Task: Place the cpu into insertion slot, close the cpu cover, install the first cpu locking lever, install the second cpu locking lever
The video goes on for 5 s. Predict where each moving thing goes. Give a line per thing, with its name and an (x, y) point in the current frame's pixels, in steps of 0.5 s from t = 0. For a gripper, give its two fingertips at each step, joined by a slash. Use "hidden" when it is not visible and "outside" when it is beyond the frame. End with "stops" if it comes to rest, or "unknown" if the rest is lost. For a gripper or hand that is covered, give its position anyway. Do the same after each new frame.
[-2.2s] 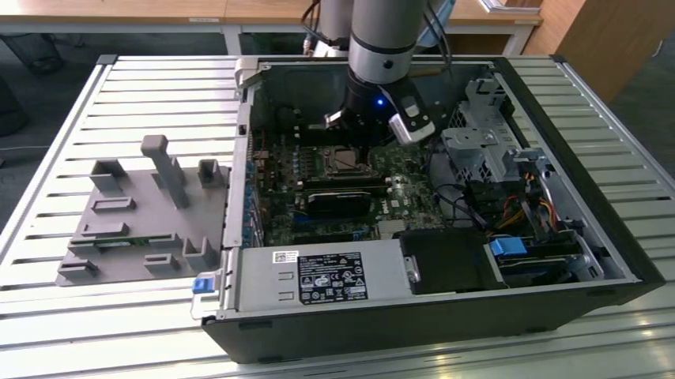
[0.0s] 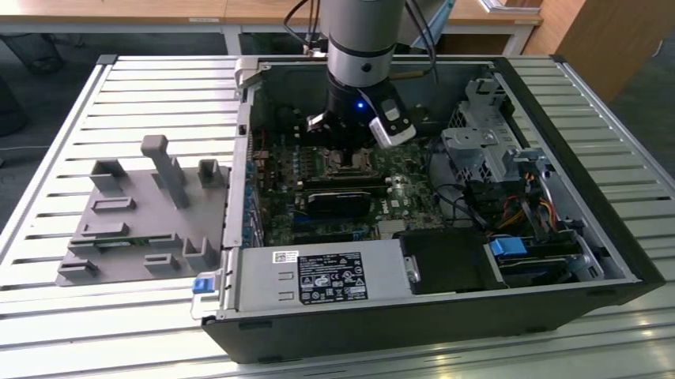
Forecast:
gripper: (345, 165)/(345, 165) (344, 166)/(344, 166) (340, 166)/(340, 166) (339, 167)/(338, 167) (338, 168)/(338, 168) (337, 168)/(337, 168) (336, 168)/(336, 168) (335, 169)/(335, 169) stops

